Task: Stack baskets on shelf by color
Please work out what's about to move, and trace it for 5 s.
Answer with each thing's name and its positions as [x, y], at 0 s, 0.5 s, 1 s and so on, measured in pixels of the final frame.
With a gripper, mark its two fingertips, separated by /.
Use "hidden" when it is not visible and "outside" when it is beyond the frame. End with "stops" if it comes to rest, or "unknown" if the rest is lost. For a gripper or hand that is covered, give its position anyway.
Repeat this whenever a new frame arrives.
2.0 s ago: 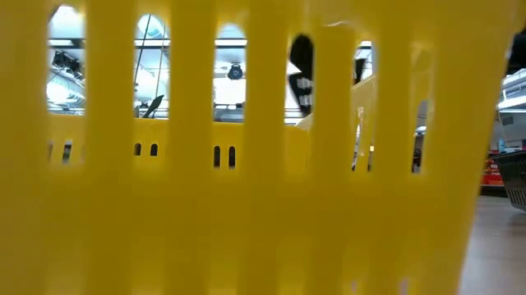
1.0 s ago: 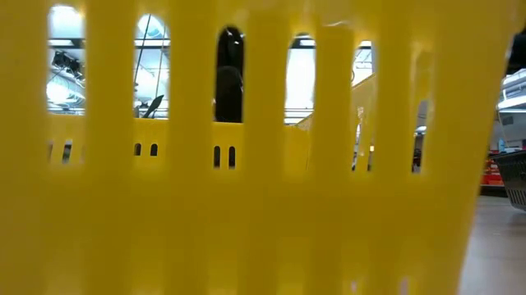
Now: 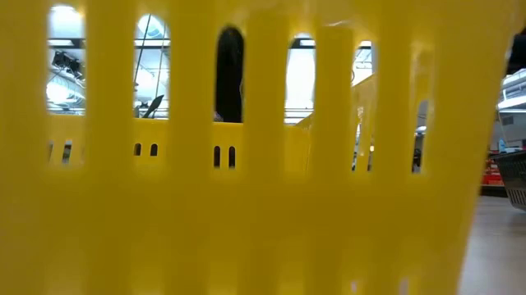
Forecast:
right gripper: [228, 138]/[263, 138] [251, 74]/[271, 74] outside outside outside outside outside outside outside [429, 111]/[461, 105] [451, 131]/[484, 119]

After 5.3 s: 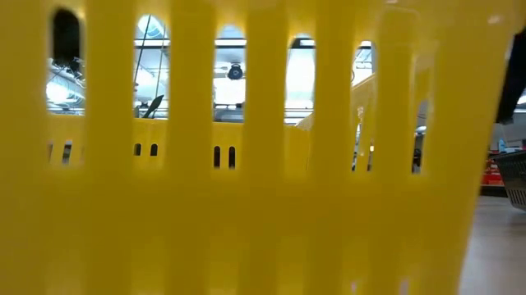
black slotted basket: [524, 180] [512, 175] [499, 169] [485, 164] [368, 135] [251, 107] hidden hidden hidden hidden hidden
right gripper: [464, 143]/[497, 127] [462, 141]/[487, 130] [459, 138]/[477, 132] [456, 135]/[467, 135] [362, 115]/[372, 115] [267, 94]/[278, 94] [269, 129]/[280, 129] [278, 149]/[289, 149] [284, 152]/[296, 152] [284, 152]/[308, 152] [282, 145]/[312, 145]

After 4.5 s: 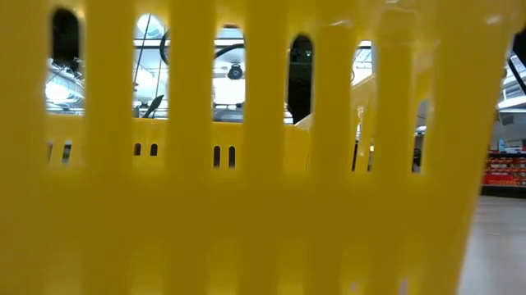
right gripper: [284, 152]/[308, 152] [282, 145]/[312, 145] [287, 119]/[322, 119] [299, 110]/[327, 111] [304, 111]/[328, 112] [307, 121]/[329, 121] [307, 133]/[328, 133] [306, 142]/[327, 142] [305, 152]/[325, 152] [304, 157]/[325, 157] [304, 160]/[325, 160]

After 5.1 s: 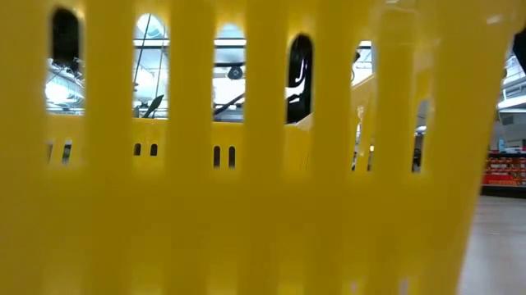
right gripper: [304, 160]/[325, 160] [300, 153]/[322, 153] [296, 144]/[321, 144] [296, 146]/[320, 146] [300, 148]/[322, 148] [309, 151]/[327, 151] [311, 154]/[329, 154] [304, 154]/[324, 154] [294, 154]/[317, 154] [284, 152]/[308, 152] [278, 144]/[300, 143]

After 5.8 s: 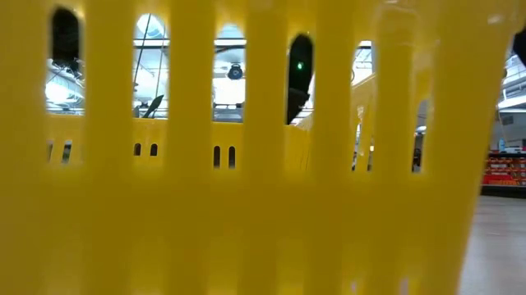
left gripper: [70, 66]/[90, 66] [70, 66]/[90, 66] [70, 66]/[90, 66] [70, 66]/[90, 66] [70, 66]/[90, 66] [68, 68]/[90, 68] [66, 71]/[90, 71] [48, 82]/[73, 81] [18, 99]/[45, 95] outside outside
right gripper: [267, 131]/[288, 129] [310, 111]/[329, 110] [352, 90]/[370, 90] [395, 74]/[413, 74] [439, 77]/[463, 77] outside outside outside outside outside outside

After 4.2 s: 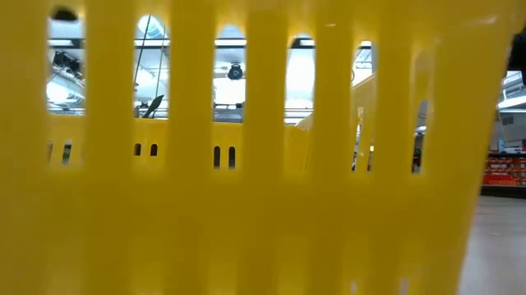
yellow plastic basket: hidden hidden hidden hidden hidden hidden [81, 88] [105, 111] [129, 134] [144, 150] [126, 141]
left gripper: [4, 107]/[29, 102] outside outside outside outside outside [70, 70]/[81, 67] [104, 89]/[113, 87] [137, 109]/[145, 107] [158, 124]/[170, 122] [127, 120]/[168, 120]

